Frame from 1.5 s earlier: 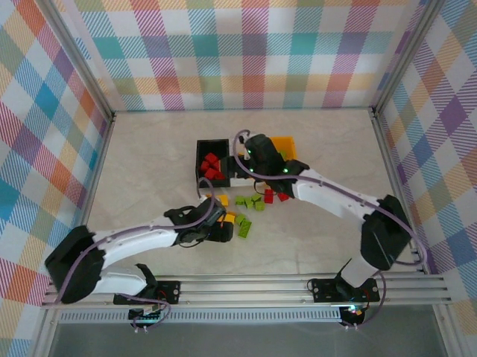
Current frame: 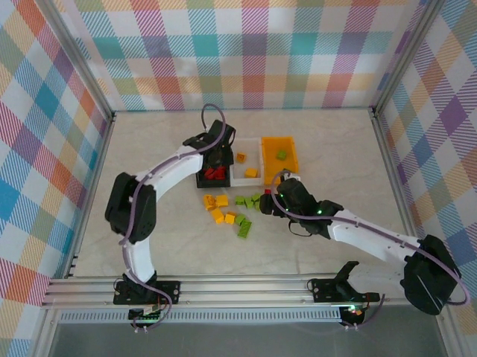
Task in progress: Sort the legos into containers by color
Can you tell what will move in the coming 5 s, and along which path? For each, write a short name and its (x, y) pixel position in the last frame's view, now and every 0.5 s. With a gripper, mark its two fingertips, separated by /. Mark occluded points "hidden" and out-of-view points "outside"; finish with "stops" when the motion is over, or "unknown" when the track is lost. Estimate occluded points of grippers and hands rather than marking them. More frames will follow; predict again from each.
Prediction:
small red lego: hidden hidden (282, 196) hidden hidden hidden (206, 163) stops
robot's left gripper: (217, 158)/(226, 157) (208, 155)/(232, 151) (211, 183)/(237, 181) (193, 204)/(219, 200) (189, 207)/(215, 203) (179, 213)/(206, 209) (174, 221)/(201, 216) (171, 223)/(198, 216) stops
robot's right gripper: (264, 201)/(285, 201) (273, 205)/(295, 207) (279, 194)/(296, 198) (280, 193)/(293, 195) (285, 196)/(297, 199) (267, 189)/(276, 190) (211, 162)/(220, 161) (210, 168)/(229, 165) (236, 232)/(257, 225) (241, 232)/(258, 229) (243, 227)/(263, 226)

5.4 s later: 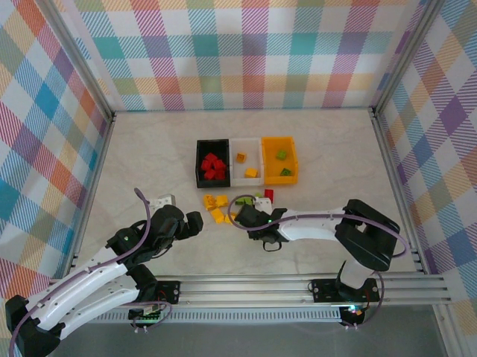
small green lego: hidden hidden (240, 219) hidden hidden hidden hidden hidden hidden hidden (284, 165)
robot's left gripper: (170, 224)/(196, 217) (176, 224)/(202, 219) (180, 222)/(207, 218) (206, 215)/(232, 219) (235, 208)/(250, 216) (239, 215)/(247, 220) (241, 213)/(247, 216) (269, 157)/(275, 158) (272, 155)/(287, 154) (231, 169)/(255, 166) (186, 212)/(210, 207)
robot's right gripper: (255, 227)/(264, 226) (271, 198)/(279, 199) (275, 158)/(284, 159) (268, 160)/(288, 163) (278, 178)/(298, 182) (281, 176)/(302, 180) (288, 176)/(309, 181) (293, 189)/(313, 195) (291, 194)/(311, 199) (265, 206)/(284, 206) (253, 202)/(270, 201)

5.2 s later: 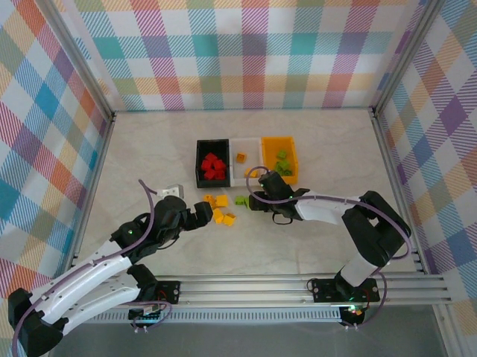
robot's left gripper: (182, 213)/(207, 207) (181, 215)/(206, 209) (180, 215)/(205, 208) (180, 215)/(205, 209) (180, 215)/(206, 209) (186, 221)/(213, 219) (199, 218)/(223, 219) (204, 212)/(221, 211) (205, 216)/(213, 215) (226, 183)/(234, 182) (245, 156)/(254, 156)
robot's right gripper: (253, 201)/(267, 201) (252, 201)/(265, 200) (256, 204)/(267, 203) (264, 186)/(272, 186) (273, 154)/(283, 156) (258, 168)/(278, 168) (257, 197)/(277, 195) (260, 193)/(280, 192) (262, 195)/(281, 194) (269, 206)/(288, 206) (270, 211)/(290, 212)

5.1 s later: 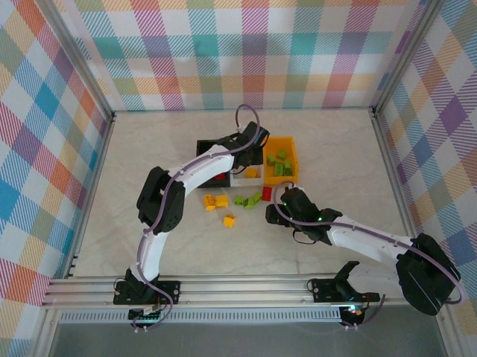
long red lego: (267, 193) (267, 193) hidden hidden hidden hidden (235, 171) (212, 160) (205, 157) stops
robot's left gripper: (245, 155)/(256, 155) (233, 163)/(260, 162) (198, 203)/(224, 201) (187, 209)/(213, 205) (183, 213)/(210, 209) (178, 214)/(205, 210) (173, 217)/(200, 212) (173, 218)/(201, 214) (183, 218)/(210, 215) (215, 217)/(236, 221) (226, 217)/(235, 220)
robot's right gripper: (270, 212)/(289, 213) (268, 206)/(287, 209) (266, 192)/(282, 197) (278, 206)/(291, 212) (276, 208)/(292, 212) (277, 207)/(285, 207) (221, 168)/(228, 167) (202, 149)/(214, 148) (218, 157)/(237, 156) (253, 185)/(273, 184) (261, 182)/(281, 182)

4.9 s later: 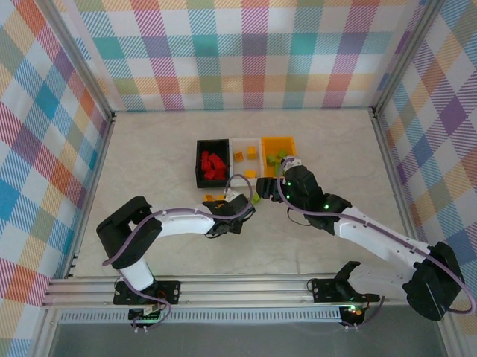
small green lego: hidden (249, 203) (249, 203) (249, 203) hidden hidden hidden (262, 178) hidden hidden (272, 166)
robot's left gripper: (225, 217)/(236, 220) (233, 186)/(241, 187) (240, 158)/(251, 158) (230, 156)/(258, 156) (192, 203)/(219, 201) (185, 209)/(211, 205) (183, 210)/(209, 206) (181, 212)/(207, 207) (178, 213)/(205, 208) (185, 211)/(206, 207) (195, 200)/(213, 196)
robot's right gripper: (260, 181)/(280, 181) (266, 193)/(287, 194) (268, 204)/(288, 207) (260, 206)/(278, 210) (248, 206)/(260, 210) (246, 203)/(255, 206) (248, 208)/(253, 210) (264, 181)/(269, 182) (274, 154)/(284, 158) (264, 169)/(281, 171) (270, 173)/(287, 176)

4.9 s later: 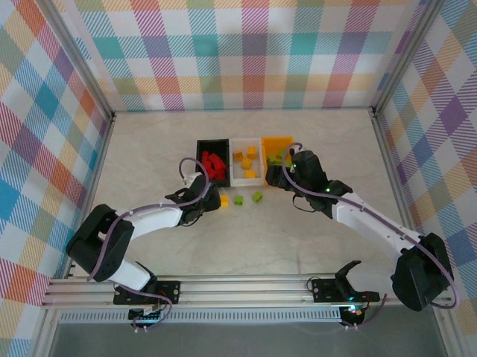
robot's left gripper: (194, 201)/(213, 197) (202, 198)/(210, 196) (193, 205)/(198, 204) (223, 165)/(229, 164) (237, 156)/(250, 156) (222, 159)/(250, 158) (180, 209)/(207, 204) (177, 213)/(203, 207) (178, 214)/(204, 209) (173, 214)/(200, 209) (170, 214)/(197, 208)
robot's right gripper: (270, 173)/(287, 175) (272, 176)/(289, 179) (272, 178)/(289, 182) (276, 194)/(292, 198) (273, 199)/(290, 203) (257, 197)/(274, 201) (253, 192)/(266, 196) (267, 200)/(272, 201) (277, 159)/(282, 160) (258, 155)/(277, 157) (237, 206)/(257, 203)

